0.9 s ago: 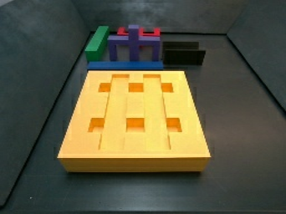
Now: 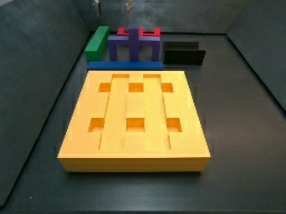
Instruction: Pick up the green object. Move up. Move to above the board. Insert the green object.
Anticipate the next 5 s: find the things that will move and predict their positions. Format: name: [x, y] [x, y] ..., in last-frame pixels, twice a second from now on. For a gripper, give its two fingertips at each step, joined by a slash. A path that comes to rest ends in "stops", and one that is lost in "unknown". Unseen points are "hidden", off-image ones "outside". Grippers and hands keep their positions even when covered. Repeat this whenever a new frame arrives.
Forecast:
green rectangular block: [97, 43] [97, 43] [97, 43] [97, 43] [97, 43] [97, 42] [98, 42] [95, 29] [91, 13] [88, 1] hidden
robot gripper: [99, 17]/[127, 17] [88, 28]/[113, 30] [86, 35]/[109, 38] [88, 40]/[111, 43] [92, 40]/[106, 43] [93, 40]/[105, 43] [94, 39]/[107, 42] outside outside outside outside

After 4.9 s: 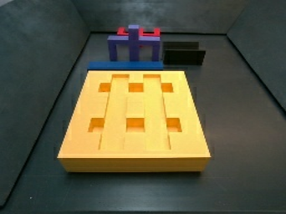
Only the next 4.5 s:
green rectangular block: hidden hidden hidden hidden hidden [105, 13] [90, 53] [91, 74] [103, 92] [111, 104]
robot gripper: outside outside outside outside outside outside [82, 50]/[107, 53] [83, 71]/[108, 73] [94, 86]/[118, 88] [102, 98]/[124, 99]

